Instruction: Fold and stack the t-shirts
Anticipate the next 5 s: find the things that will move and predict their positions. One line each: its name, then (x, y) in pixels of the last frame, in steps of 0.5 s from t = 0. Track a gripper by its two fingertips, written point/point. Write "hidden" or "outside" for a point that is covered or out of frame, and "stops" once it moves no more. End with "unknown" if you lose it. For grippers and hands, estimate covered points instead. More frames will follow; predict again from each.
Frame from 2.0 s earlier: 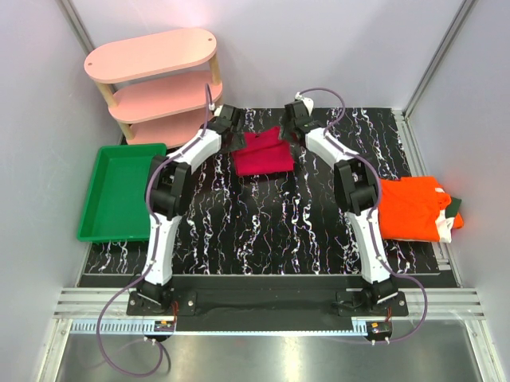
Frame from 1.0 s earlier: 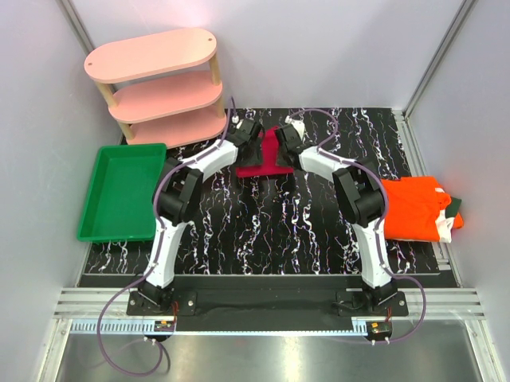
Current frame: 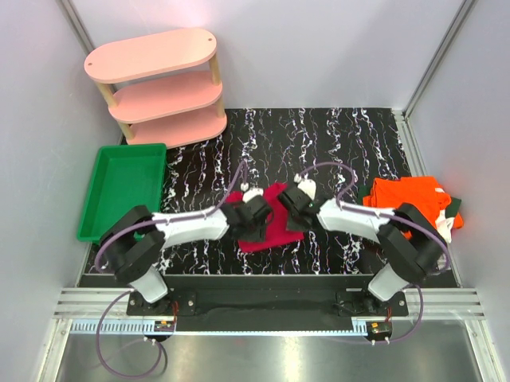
crimson folded t-shirt: (266, 219) (268, 228) (269, 230) (269, 230) (270, 225) (271, 223) (272, 223) (277, 222) (282, 220) stops
robot's left gripper: (247, 237)/(261, 238) (247, 247)/(263, 249) (254, 216)/(254, 216) (250, 223)/(250, 223) (255, 211)/(255, 211) (257, 209)/(257, 209) (259, 211)/(259, 211) (259, 212)/(259, 212) (260, 216)/(260, 216) (262, 206)/(264, 206) (263, 204)/(266, 204)
robot's right gripper: (291, 226)/(297, 226) (294, 241)/(303, 241) (279, 191)/(279, 191) (286, 200)/(286, 200) (290, 212)/(290, 212) (288, 196)/(288, 196) (285, 206)/(285, 206) (294, 214)/(294, 214) (295, 203)/(295, 203) (296, 201)/(296, 201) (297, 206)/(298, 206)

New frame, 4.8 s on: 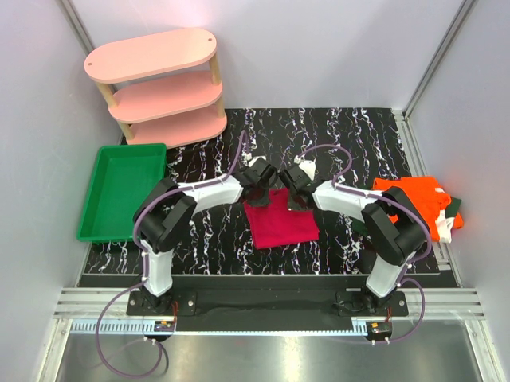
crimson folded t-shirt: (281, 219) (281, 219) (281, 217) (281, 216) (276, 213) (271, 213) (286, 210) (316, 200) (323, 204) (329, 208) (331, 208)
robot's left gripper: (264, 204)/(266, 204) (253, 200)/(263, 199) (247, 215)/(257, 215) (246, 220)/(256, 219) (244, 219)/(254, 218) (243, 221)/(253, 220) (242, 223)/(252, 223) (237, 227)/(247, 226) (238, 230)/(248, 230) (255, 218)/(265, 218) (288, 192)/(296, 192)
robot's right gripper: (297, 206)/(297, 206) (293, 187)/(311, 189) (307, 220)/(325, 222) (302, 221)/(321, 224) (294, 214)/(303, 216) (294, 220)/(294, 220) (313, 196)/(313, 196) (339, 180)/(339, 180) (343, 205)/(343, 205) (329, 189)/(347, 195) (330, 205)/(330, 205)

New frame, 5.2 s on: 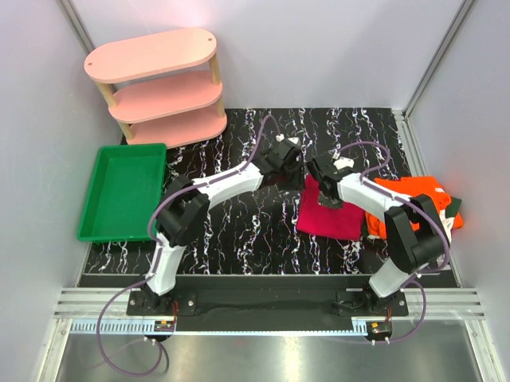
crimson folded t-shirt: (331, 208) (331, 208) (307, 202) (277, 201) (273, 203) (273, 203) (273, 203) (273, 202) stops
robot's left gripper: (297, 188)/(305, 188) (311, 198)/(317, 198) (282, 197)/(283, 197) (252, 196)/(256, 195) (242, 198)/(250, 196) (246, 198)/(254, 196) (257, 210)/(264, 209) (255, 213)/(263, 212) (255, 213)/(263, 212) (257, 210)/(265, 209) (257, 209)/(264, 208)
robot's right gripper: (332, 205)/(332, 205) (331, 214)/(331, 214) (308, 205)/(308, 205) (275, 206)/(275, 206) (275, 200)/(285, 201) (295, 204)/(306, 206) (294, 206)/(308, 209) (293, 202)/(308, 205) (291, 201)/(305, 205) (287, 204)/(301, 207) (284, 204)/(299, 209)

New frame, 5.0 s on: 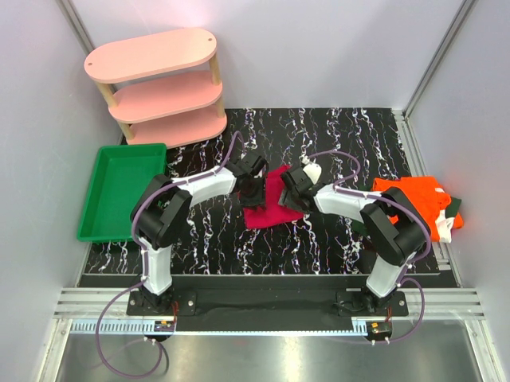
crimson folded t-shirt: (272, 199) (271, 199) (274, 203) (280, 203) (302, 197) (336, 184) (371, 180) (381, 196) (389, 206) (394, 209) (391, 211)
robot's left gripper: (257, 209)/(264, 208) (256, 209)/(263, 209) (256, 209)/(263, 209) (255, 210)/(262, 210) (241, 206)/(253, 205) (238, 212)/(249, 211) (242, 214)/(253, 213) (243, 217)/(254, 216) (245, 222)/(256, 221) (249, 226)/(259, 226) (251, 226)/(261, 226)
robot's right gripper: (284, 205)/(299, 209) (292, 208)/(294, 209) (298, 213)/(298, 213) (303, 210)/(303, 210) (315, 178)/(315, 178) (347, 166)/(347, 166) (388, 149)/(388, 149) (402, 175)/(402, 175) (420, 191)/(420, 191) (426, 205)/(426, 205) (420, 219)/(420, 219)

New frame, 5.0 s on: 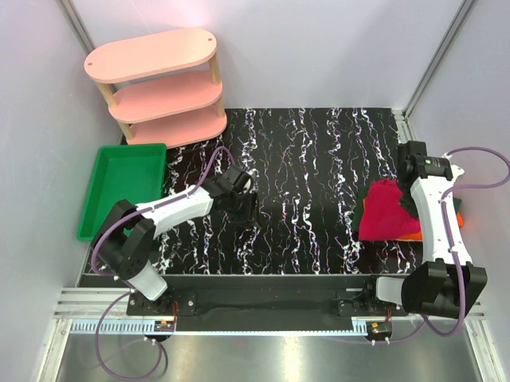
crimson folded t-shirt: (390, 212) (399, 204) (402, 207) (403, 213) (403, 216) (406, 220) (406, 221) (406, 221) (406, 221) (408, 220) (412, 220)
robot's left gripper: (251, 226)/(261, 226) (254, 229)/(263, 229) (254, 230)/(264, 230) (256, 232)/(265, 232) (256, 233)/(265, 234) (256, 234)/(265, 235) (257, 236)/(267, 237) (257, 238)/(266, 238) (253, 232)/(263, 233) (254, 234)/(264, 235) (243, 230)/(255, 232)
robot's right gripper: (420, 219)/(420, 219) (435, 192)/(435, 192) (436, 203)/(436, 203) (442, 225)/(442, 225) (438, 231)/(440, 232) (435, 196)/(451, 215) (411, 208)/(423, 222) (408, 206)/(421, 219) (402, 202)/(415, 215) (401, 161)/(418, 176) (350, 178)/(376, 187)

